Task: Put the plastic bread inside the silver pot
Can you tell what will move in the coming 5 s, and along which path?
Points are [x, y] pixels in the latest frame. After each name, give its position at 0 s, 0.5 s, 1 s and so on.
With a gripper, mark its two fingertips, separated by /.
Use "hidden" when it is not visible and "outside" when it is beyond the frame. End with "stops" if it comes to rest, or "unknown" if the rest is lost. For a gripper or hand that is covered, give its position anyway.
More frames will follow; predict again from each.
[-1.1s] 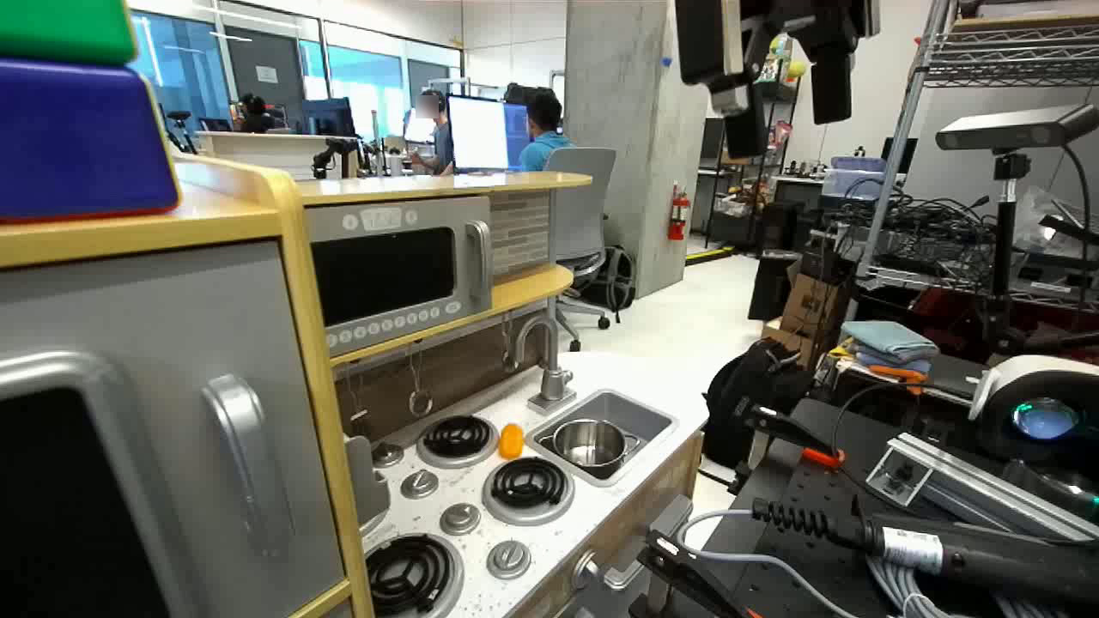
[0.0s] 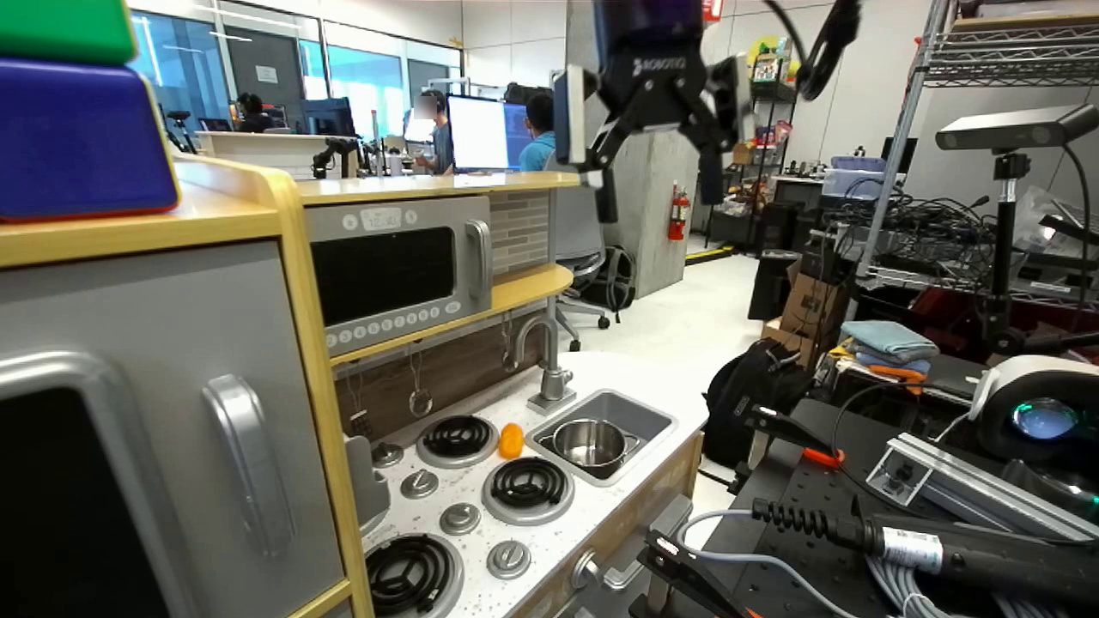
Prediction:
gripper: [709, 204]/[615, 221] [574, 300]/[498, 294] [521, 326]/[454, 313] [569, 343]/[508, 337] [576, 389]/[520, 384] [542, 413]/[489, 404] [546, 424]/[496, 415] [558, 437]/[509, 430] [559, 438]/[510, 432] [561, 425]/[513, 418] [555, 431]/[505, 426]

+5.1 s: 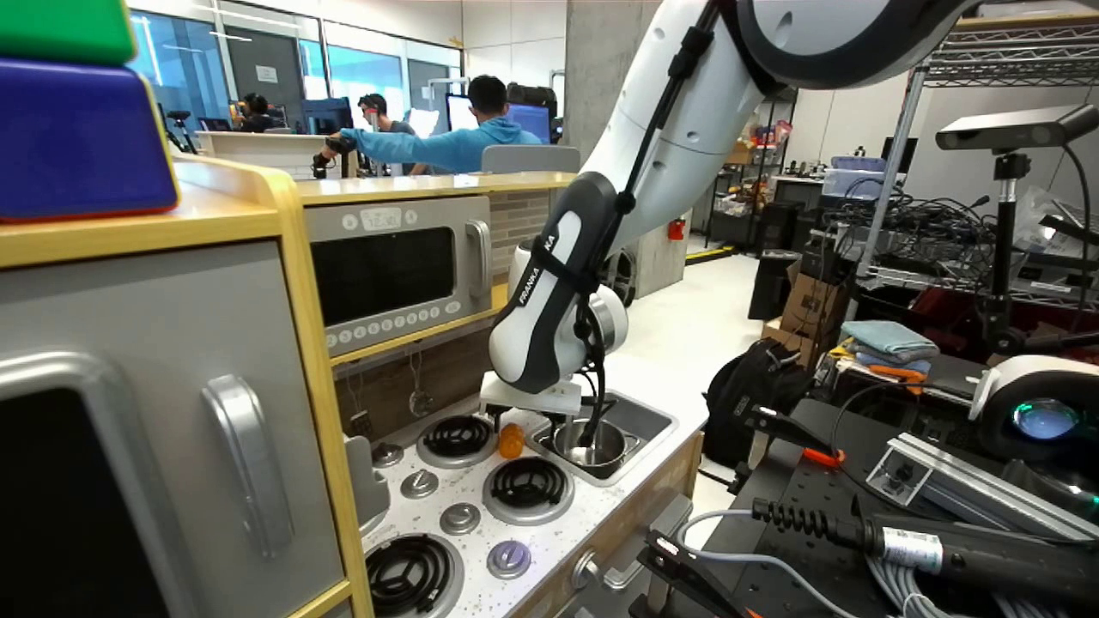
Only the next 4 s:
orange plastic bread: [512, 441] [516, 439] [520, 437] [536, 434] [560, 430] [586, 438] [593, 444] [589, 460] [589, 460]
gripper: [552, 434]/[502, 428] [537, 446]/[496, 441] [532, 448]/[510, 445] [543, 443]/[521, 439] [572, 440]/[551, 436] [600, 446]/[580, 442] [607, 450]/[586, 446] [611, 451]/[567, 445] [587, 400]/[536, 391]

